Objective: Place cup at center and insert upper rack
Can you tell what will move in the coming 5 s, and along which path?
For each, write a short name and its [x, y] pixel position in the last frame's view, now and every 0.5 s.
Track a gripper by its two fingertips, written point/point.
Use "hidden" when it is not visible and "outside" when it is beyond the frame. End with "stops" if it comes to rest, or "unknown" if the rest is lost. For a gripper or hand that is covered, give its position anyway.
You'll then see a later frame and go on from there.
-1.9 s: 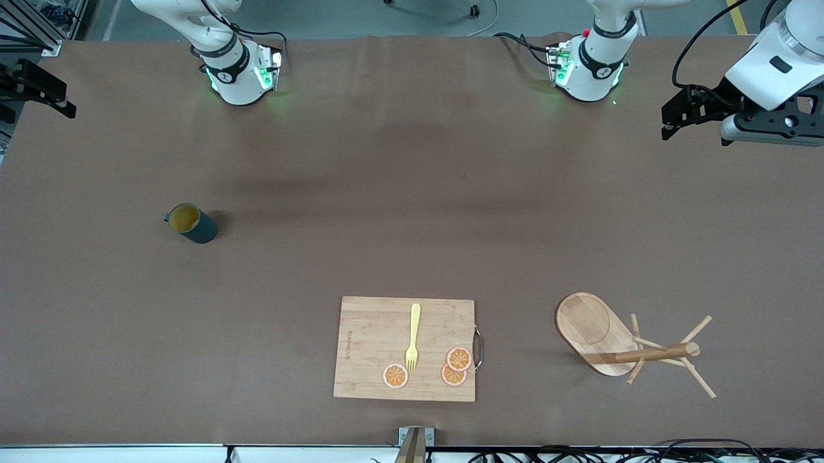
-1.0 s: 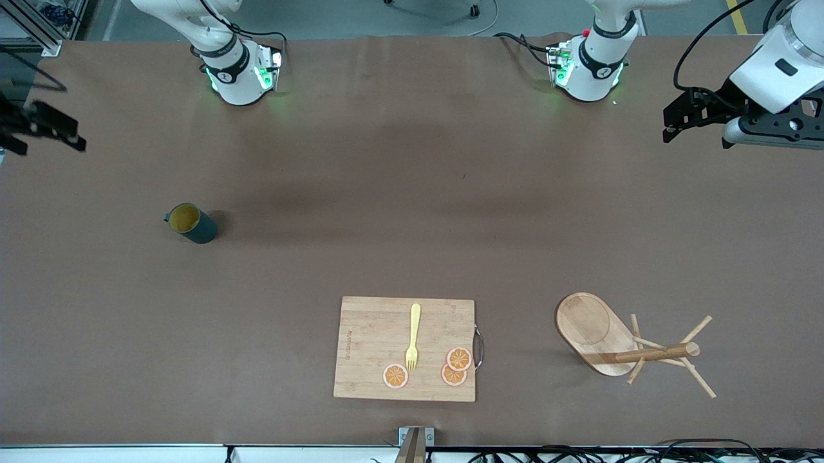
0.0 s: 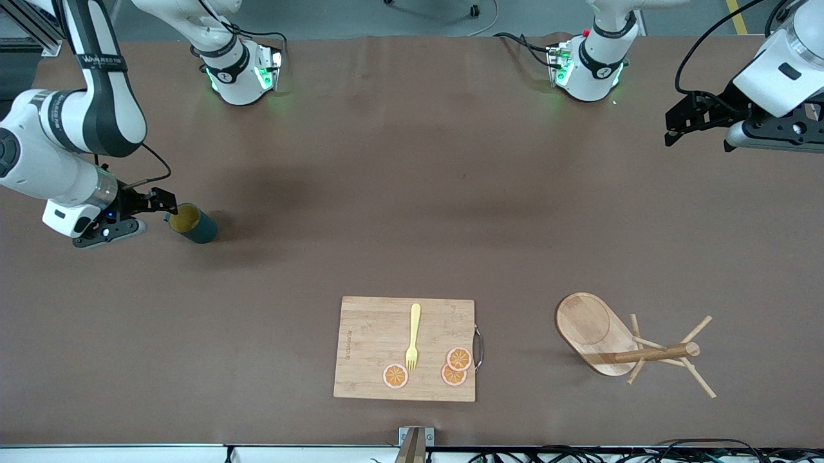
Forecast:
dark teal cup: [192, 223] [192, 223] [192, 223] [195, 222] [215, 211] [315, 188] [402, 180] [428, 194] stops
robot's left gripper: [668, 142]/[723, 147] [671, 144]/[726, 149] [672, 145]/[727, 150] [672, 150]/[726, 155] [673, 153]/[727, 157] [673, 156]/[726, 160] [673, 158]/[726, 162] [672, 158]/[726, 162] [673, 158]/[726, 162] [648, 154]/[701, 158] [544, 155]/[594, 152]
robot's right gripper: [136, 222]/[173, 211] [142, 226]/[176, 212] [162, 235]/[191, 223] [178, 231]/[187, 227] [197, 218]/[199, 217] [301, 188]/[302, 188] [389, 177]/[390, 178] [415, 188]/[416, 188] [409, 191]/[431, 199] [349, 183]/[387, 190] [219, 213]/[263, 208]

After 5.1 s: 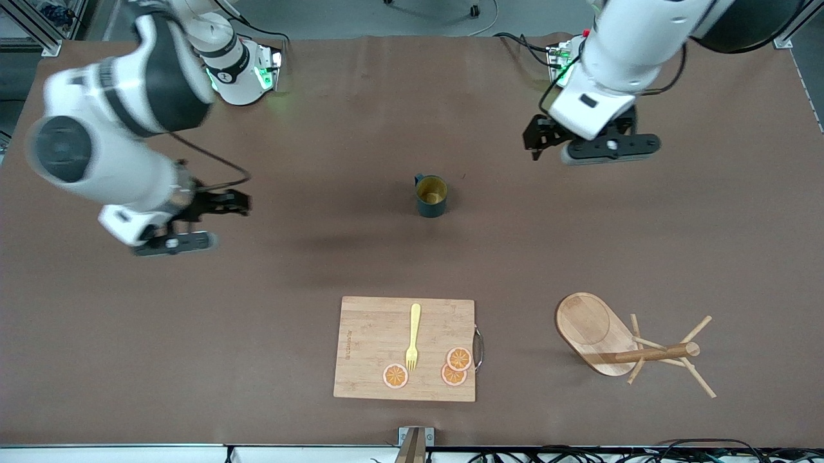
dark teal cup: [431, 195] [431, 195] [431, 195] [431, 195] [431, 195] [431, 195] [432, 198] [429, 202] [445, 212] [484, 226] [524, 241]
robot's left gripper: [536, 156]/[585, 152] [474, 151]/[519, 139] [423, 156]/[458, 138] [407, 159]/[434, 138] [409, 173]/[429, 157] [412, 180]/[429, 168] [417, 188]/[430, 178] [415, 188]/[421, 183] [424, 197]/[430, 191] [466, 207]/[472, 200] [513, 227]/[519, 219]
robot's right gripper: [199, 216]/[243, 211] [67, 212]/[116, 205] [42, 206]/[93, 202] [46, 192]/[97, 188] [35, 158]/[86, 158] [28, 139]/[81, 139] [20, 135]/[74, 133] [16, 133]/[70, 130] stops

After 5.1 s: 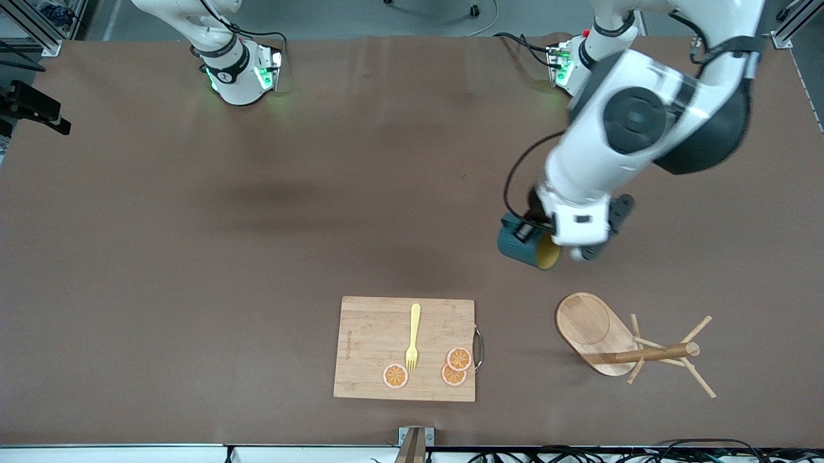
dark teal cup: [529, 243] [570, 278] [588, 311] [602, 326] [609, 333] [618, 339] [628, 344] [636, 348] stops
robot's left gripper: [522, 231]/[528, 223] [578, 272]/[581, 263] [596, 305]/[596, 295] [614, 323]/[612, 312] [622, 329]/[620, 319] [637, 335]/[634, 325] [652, 341]/[648, 331] [656, 343]/[652, 332] [671, 354]/[659, 316] [695, 294]/[717, 266] [714, 224]/[766, 216]

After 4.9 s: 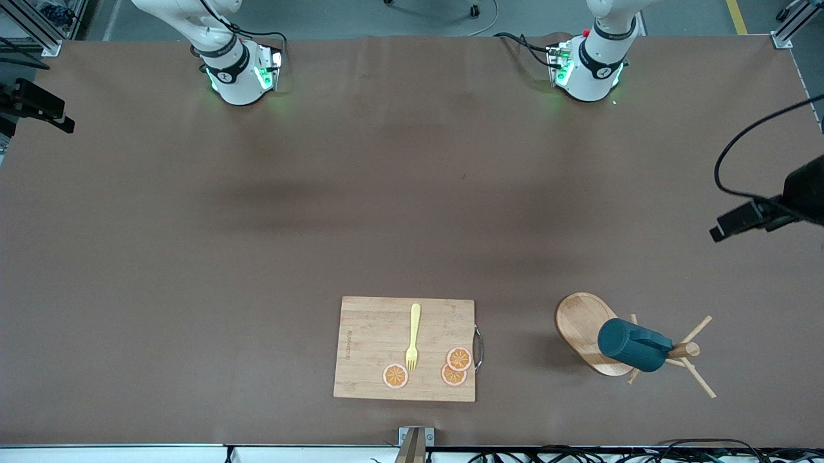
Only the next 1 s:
robot's left gripper: [715, 235]/[763, 226] [678, 162]/[735, 158] [672, 133]/[728, 133]

